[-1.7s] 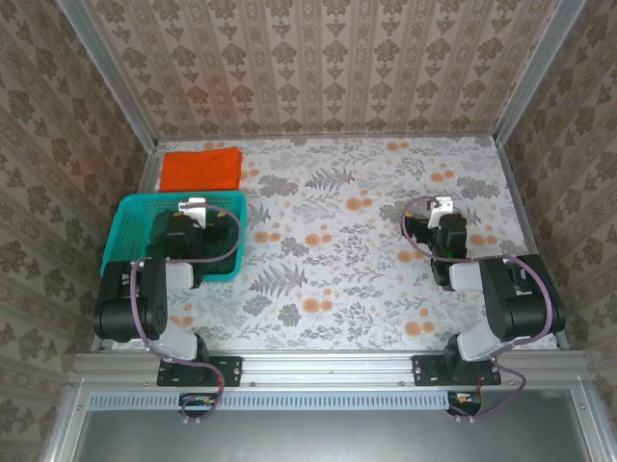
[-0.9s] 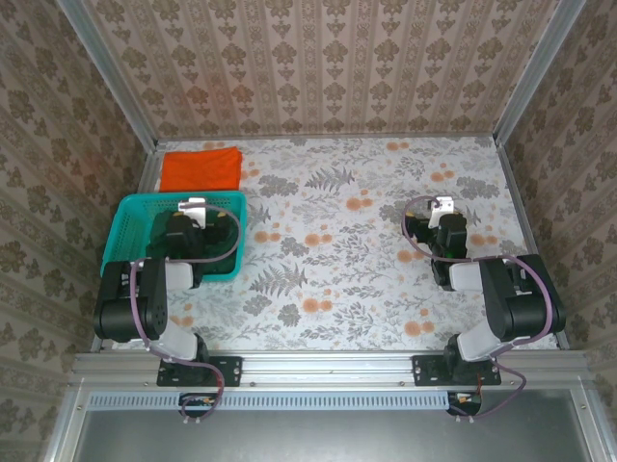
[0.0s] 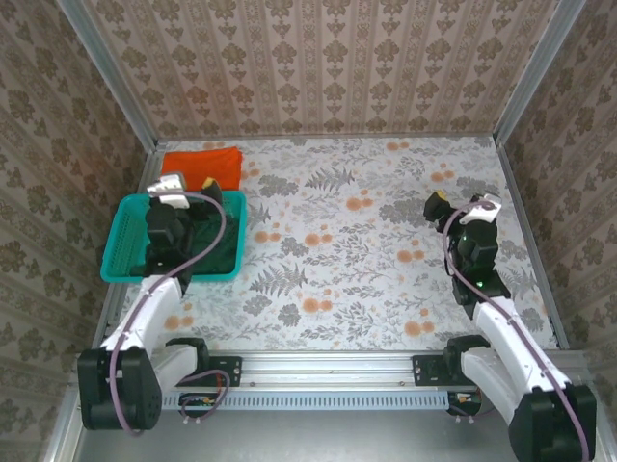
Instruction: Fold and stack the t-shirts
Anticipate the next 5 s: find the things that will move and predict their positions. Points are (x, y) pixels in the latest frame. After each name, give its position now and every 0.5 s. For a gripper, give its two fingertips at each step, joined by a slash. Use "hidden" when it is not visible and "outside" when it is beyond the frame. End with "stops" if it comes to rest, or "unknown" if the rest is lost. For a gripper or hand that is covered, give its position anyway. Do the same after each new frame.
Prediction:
dark green t-shirt: (193, 244) (193, 244) (193, 244) (194, 241) (197, 236) (241, 199) (296, 203) (325, 234) (325, 234) (325, 232) (336, 221)
robot's left gripper: (172, 186)/(208, 181) (169, 201)/(197, 178) (178, 257)/(203, 236) (187, 233)/(205, 217) (198, 213)/(198, 213) (247, 94)/(247, 94) (348, 108)/(385, 119) (274, 186)/(303, 187) (231, 235)/(263, 238) (234, 248)/(241, 248) (261, 205)/(261, 205)
robot's right gripper: (439, 193)/(472, 206) (362, 209)/(388, 216) (322, 256)/(350, 248) (320, 251)/(349, 243) (320, 250)/(348, 242) (326, 248)/(355, 239) (367, 229)/(398, 231) (404, 227)/(428, 241) (352, 261)/(376, 268) (361, 271)/(362, 271) (380, 236)/(381, 237)

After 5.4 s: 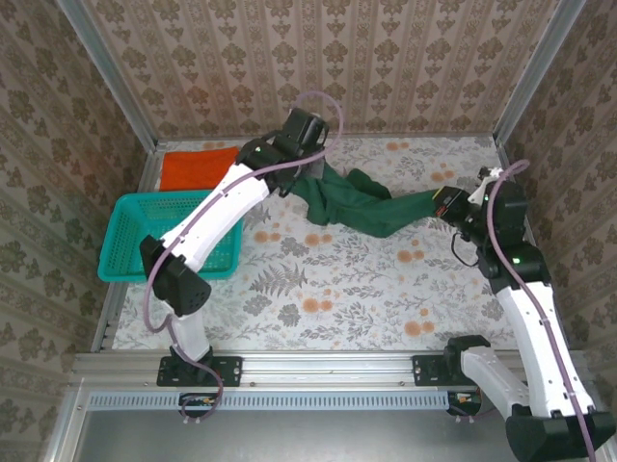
dark green t-shirt: (359, 203) (360, 217) (363, 232) (363, 236) (363, 236) (362, 226) (366, 206) (376, 200) (363, 220) stops
robot's left gripper: (307, 158)/(310, 158) (252, 218)/(280, 218) (326, 242)/(353, 253) (372, 283)/(394, 302) (374, 298)/(384, 310) (365, 276)/(365, 276) (325, 168)/(325, 168) (288, 60)/(288, 60) (256, 176)/(282, 170) (293, 254)/(317, 260) (295, 265)/(306, 268)
robot's right gripper: (438, 193)/(439, 193) (402, 265)/(403, 265) (389, 249)/(410, 260) (424, 240)/(442, 258) (419, 227)/(428, 235) (426, 208)/(426, 209) (437, 153)/(437, 153) (411, 97)/(412, 97) (420, 173)/(443, 185) (415, 237)/(435, 250) (424, 245)/(442, 260)

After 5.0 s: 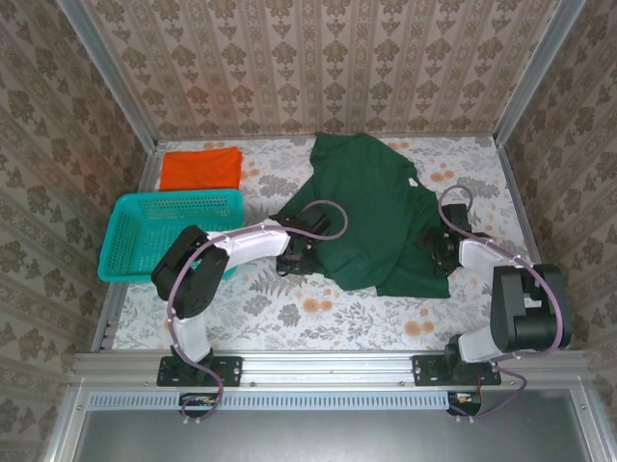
dark green t-shirt: (363, 220) (375, 215) (380, 217) (375, 215) (374, 214) (374, 214) (374, 214) (374, 214) (375, 213) (375, 213) (360, 218)
robot's left gripper: (295, 265)/(306, 268) (302, 225)/(302, 225) (286, 184)/(286, 184) (263, 188)/(263, 188) (255, 124)/(275, 115) (282, 196)/(292, 195) (297, 239)/(302, 239) (289, 227)/(306, 227) (290, 224)/(290, 224) (275, 210)/(275, 210) (255, 255)/(263, 254)
robot's right gripper: (424, 244)/(442, 260) (442, 252)/(443, 253) (457, 267)/(458, 268) (467, 272)/(467, 273) (467, 274)/(468, 275) (464, 273)/(464, 274) (460, 270)/(460, 271) (460, 269)/(460, 269) (462, 265)/(462, 265) (469, 247)/(469, 248) (474, 251)/(474, 252)

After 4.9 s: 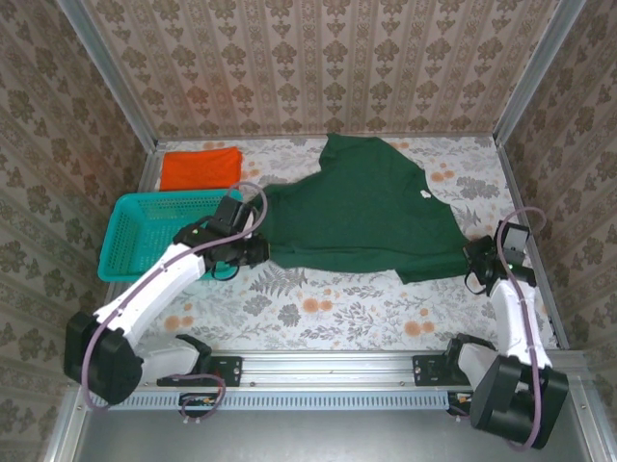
dark green t-shirt: (362, 215) (354, 232) (354, 232) (354, 232) (362, 234) (377, 235) stops
robot's left gripper: (258, 253)/(264, 252) (255, 232)/(274, 230) (286, 216)/(299, 215) (283, 212)/(296, 211) (303, 200)/(317, 199) (294, 193)/(310, 191) (268, 187)/(283, 185) (271, 180)/(280, 179) (268, 176)/(282, 175) (266, 179)/(282, 178) (267, 189)/(278, 189)
robot's right gripper: (471, 252)/(471, 252) (477, 238)/(483, 251) (383, 181)/(396, 186) (383, 177)/(394, 182) (424, 186)/(432, 194) (445, 188)/(451, 199) stops

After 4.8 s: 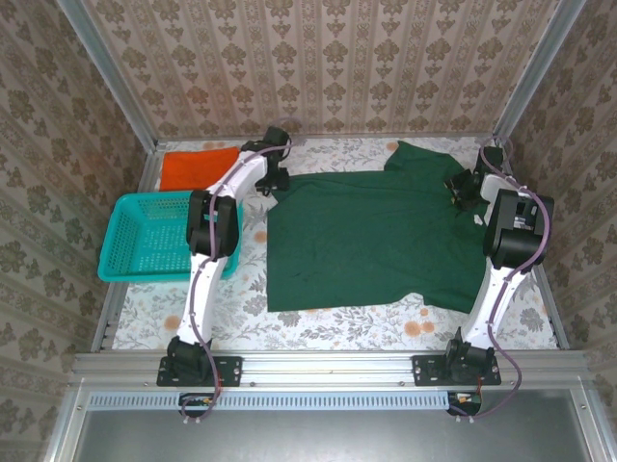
robot's left gripper: (267, 188)/(280, 188) (272, 182)/(273, 182) (267, 152)/(268, 152) (241, 147)/(272, 146) (301, 229)/(317, 234) (260, 276)/(280, 278) (257, 283)/(279, 284) (256, 272)/(274, 274) (252, 280)/(269, 282) (261, 279)/(266, 280) (258, 281)/(258, 281)
robot's right gripper: (447, 186)/(453, 199) (447, 186)/(452, 199) (447, 186)/(452, 199) (451, 182)/(460, 201) (418, 238)/(434, 251) (405, 282)/(422, 291) (404, 300)/(416, 309) (402, 291)/(413, 298) (405, 293)/(414, 299) (411, 297)/(413, 297) (413, 298)/(414, 299)

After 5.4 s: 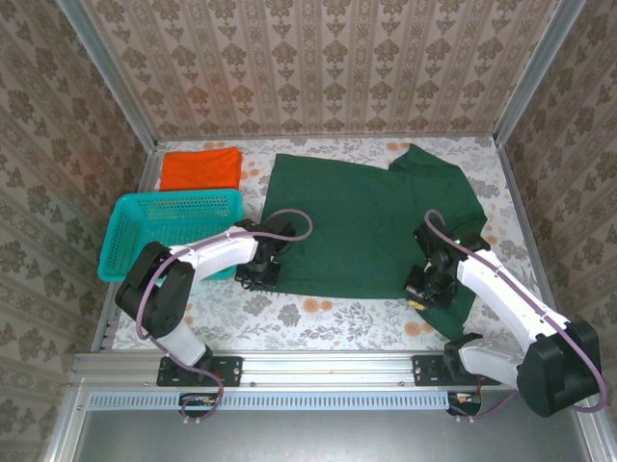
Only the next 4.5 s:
dark green t-shirt: (373, 232) (372, 237) (373, 233) (374, 220) (371, 215) stops
robot's left gripper: (257, 283)/(257, 283) (255, 284)/(255, 284) (262, 273)/(263, 273) (264, 265)/(265, 265) (262, 252)/(268, 253) (251, 249)/(262, 247) (252, 265)/(263, 261) stops
robot's right gripper: (413, 304)/(414, 304) (397, 299)/(413, 307) (436, 279)/(448, 289) (431, 232)/(446, 243) (424, 209)/(444, 224) (448, 267)/(465, 286) (453, 292)/(462, 307) (449, 290)/(457, 303) (450, 290)/(457, 302) (449, 280)/(456, 291)

